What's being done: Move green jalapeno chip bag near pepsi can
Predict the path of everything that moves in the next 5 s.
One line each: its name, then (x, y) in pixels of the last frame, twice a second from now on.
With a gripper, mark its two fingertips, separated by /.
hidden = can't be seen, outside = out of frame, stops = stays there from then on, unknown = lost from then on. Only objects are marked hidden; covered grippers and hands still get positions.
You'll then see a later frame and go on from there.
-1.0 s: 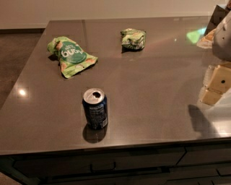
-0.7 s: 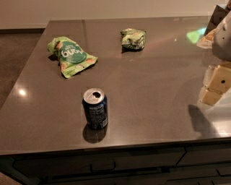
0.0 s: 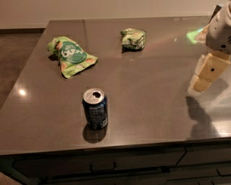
robot gripper: (192, 93)/(195, 38) (178, 78)/(189, 32) (165, 68)/(183, 28) (155, 62)/(177, 26) (147, 57)/(170, 23) (140, 53)/(164, 22) (136, 50)/(160, 21) (132, 48)/(155, 21) (127, 44)/(148, 21) (125, 44)/(144, 24) (127, 43)/(140, 28)

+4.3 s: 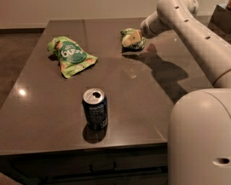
crumpled green jalapeno chip bag: (134, 39) (133, 38) (132, 38) (133, 38) (137, 40) (142, 43) (145, 47) (149, 52) (149, 64) (138, 80) (127, 91)
robot gripper: (124, 44)/(145, 23) (126, 43)/(141, 27) (128, 42)/(138, 31) (131, 41)/(136, 35) (137, 43)/(139, 37) (143, 46)/(145, 40) (148, 51)/(150, 45) (153, 55)/(155, 50) (155, 67)/(157, 61) (147, 83)/(149, 76) (137, 95)/(139, 87)

